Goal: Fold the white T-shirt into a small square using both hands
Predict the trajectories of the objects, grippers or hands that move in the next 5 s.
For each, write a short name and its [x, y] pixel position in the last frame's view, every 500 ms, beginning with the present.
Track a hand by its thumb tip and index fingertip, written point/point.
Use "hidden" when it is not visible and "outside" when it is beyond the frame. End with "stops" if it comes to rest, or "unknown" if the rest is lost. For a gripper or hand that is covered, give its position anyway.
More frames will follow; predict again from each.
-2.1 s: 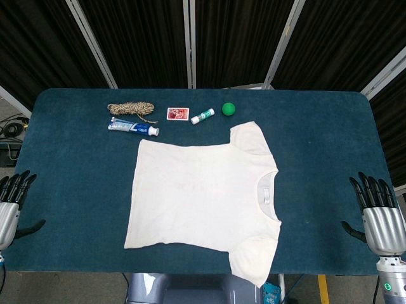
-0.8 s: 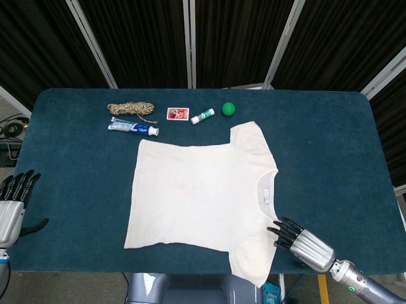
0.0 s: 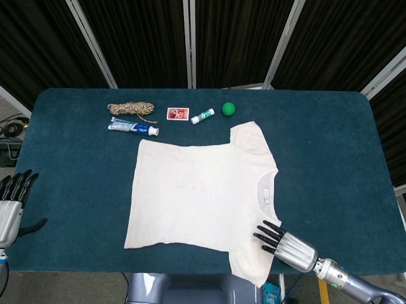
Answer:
left robot hand: [46, 219]/[38, 174] [44, 219]/[35, 174] [45, 219]/[36, 174] [48, 221]/[41, 176] [63, 227]/[62, 185] [97, 243]/[108, 217] [113, 251]/[124, 234] [122, 250]/[131, 237] [127, 248]/[134, 238] [131, 244]/[134, 240] [130, 246]/[132, 241]
right robot hand: [271, 254]/[262, 247] [268, 253]/[257, 246] [263, 250]/[252, 242] [261, 251]/[253, 245] [262, 251]/[256, 245] [262, 251]/[257, 246] [263, 253]/[258, 247] stops

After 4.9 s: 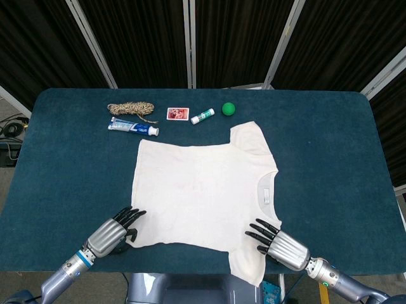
white T-shirt: [208, 198] [208, 199] [206, 203] [204, 216] [203, 224] [202, 216] [202, 203] [200, 195] [200, 191] stops
left robot hand: [131, 245]/[133, 241] [130, 247]/[132, 243] [124, 256]/[127, 252] [119, 271]/[122, 268] [118, 282]/[121, 279] [122, 249]/[124, 245] [125, 209]/[128, 205] [122, 191]/[124, 187] [120, 183]/[122, 179] [122, 179]/[124, 175] [125, 176]/[126, 172]
right robot hand: [264, 254]/[258, 248] [265, 258]/[258, 252] [265, 273]/[258, 265] [268, 289]/[260, 283] [269, 297]/[261, 290] [269, 262]/[265, 257] [266, 218]/[263, 214] [263, 188]/[261, 184] [264, 176]/[262, 172] [265, 169]/[264, 164] [264, 166]/[262, 162]

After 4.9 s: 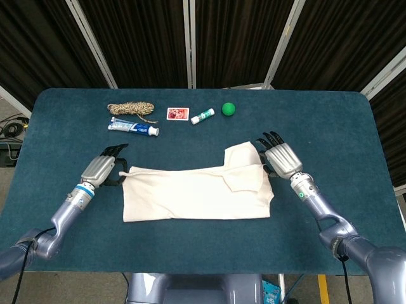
left robot hand: [124, 176]/[126, 172] [127, 176]/[128, 171] [128, 175]/[129, 171] [125, 172]/[127, 156] [122, 166]/[126, 145] [118, 163]/[123, 139] [104, 163]/[108, 134] [64, 186]/[53, 144] [48, 194]/[34, 149] stops
right robot hand: [265, 167]/[263, 163] [264, 163]/[262, 159] [262, 162]/[261, 158] [262, 161]/[261, 158] [263, 161]/[260, 156] [265, 169]/[252, 141] [275, 180]/[256, 145] [280, 168]/[261, 131] [265, 153]/[253, 127] [251, 148]/[246, 131] [244, 153]/[240, 139]

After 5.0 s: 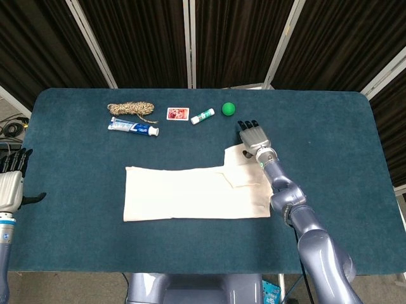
left robot hand: [46, 193]/[32, 149] [46, 193]/[33, 149] [48, 194]/[35, 150] [48, 194]/[36, 150] [50, 194]/[38, 151] [52, 196]/[41, 152] [55, 198]/[44, 153] stops
right robot hand: [244, 153]/[240, 139] [245, 153]/[242, 143] [246, 154]/[243, 146] [245, 153]/[242, 145] [246, 155]/[242, 147] [247, 159]/[243, 152] [247, 165]/[243, 160] [249, 173]/[243, 167] [250, 177]/[241, 169] [251, 181]/[238, 168] [247, 183]/[233, 175]

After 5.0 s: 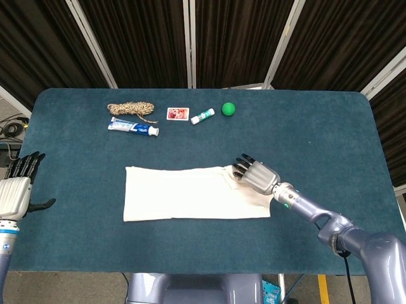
left robot hand: [55, 199]/[45, 154] [56, 200]/[46, 154] [56, 200]/[46, 155] [57, 201]/[47, 156] [63, 205]/[56, 159] [79, 205]/[89, 166] [100, 203]/[115, 180] [115, 198]/[130, 183] [124, 196]/[138, 184] [130, 196]/[143, 185] [134, 195]/[146, 186]
right robot hand: [247, 182]/[233, 174] [243, 187]/[231, 180] [243, 187]/[231, 180] [256, 186]/[242, 176] [290, 187]/[271, 163] [317, 199]/[315, 158] [325, 203]/[332, 161] [329, 203]/[338, 161] [330, 203]/[340, 160] stops

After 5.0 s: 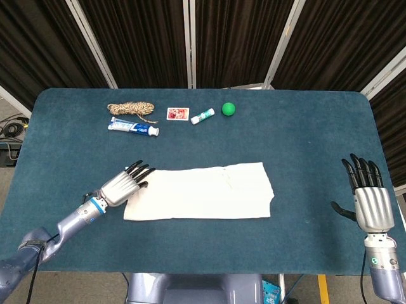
white T-shirt: [199, 193] [199, 193] [199, 193] [199, 193] [194, 193] [176, 193] [138, 193] [125, 193] [144, 194] [154, 193] [157, 193]
left robot hand: [134, 194]/[147, 186] [137, 194]/[147, 188] [139, 194]/[145, 191] [139, 194]/[143, 192] [129, 193]/[133, 191] [108, 191]/[111, 188] [70, 190]/[73, 187] [63, 187]/[67, 184] [111, 182]/[116, 177] [144, 184]/[151, 179] [158, 189]/[165, 185]
right robot hand: [332, 202]/[342, 160] [332, 202]/[343, 159] [332, 202]/[344, 159] [332, 202]/[344, 159] [331, 202]/[342, 159] [329, 203]/[339, 160] [329, 203]/[339, 160] [329, 203]/[341, 160] [333, 202]/[346, 159] [335, 201]/[350, 158] [337, 201]/[353, 157]

